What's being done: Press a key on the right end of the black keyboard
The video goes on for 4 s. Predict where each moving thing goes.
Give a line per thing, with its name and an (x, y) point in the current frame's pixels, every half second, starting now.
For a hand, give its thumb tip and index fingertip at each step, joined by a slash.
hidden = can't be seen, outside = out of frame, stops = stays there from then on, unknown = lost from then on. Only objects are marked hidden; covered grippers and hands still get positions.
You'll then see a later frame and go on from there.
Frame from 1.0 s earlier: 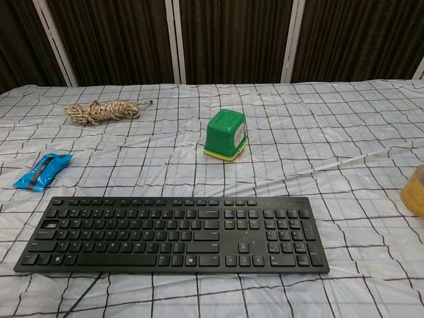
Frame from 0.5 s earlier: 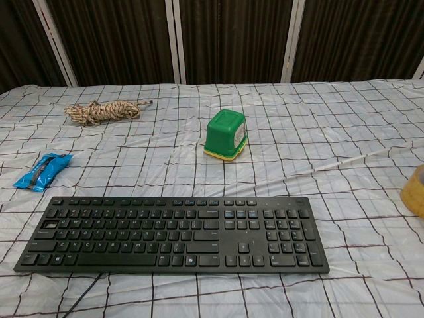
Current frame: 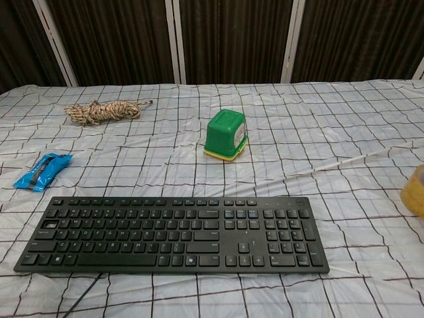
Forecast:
robot hand: outside (423, 229)/(380, 171) (409, 265)/(349, 202) (382, 283)/(319, 220) (359, 291)/(302, 232) (343, 290)/(290, 235) (337, 290)/(286, 237) (336, 286)/(286, 237) (363, 238)/(317, 193)

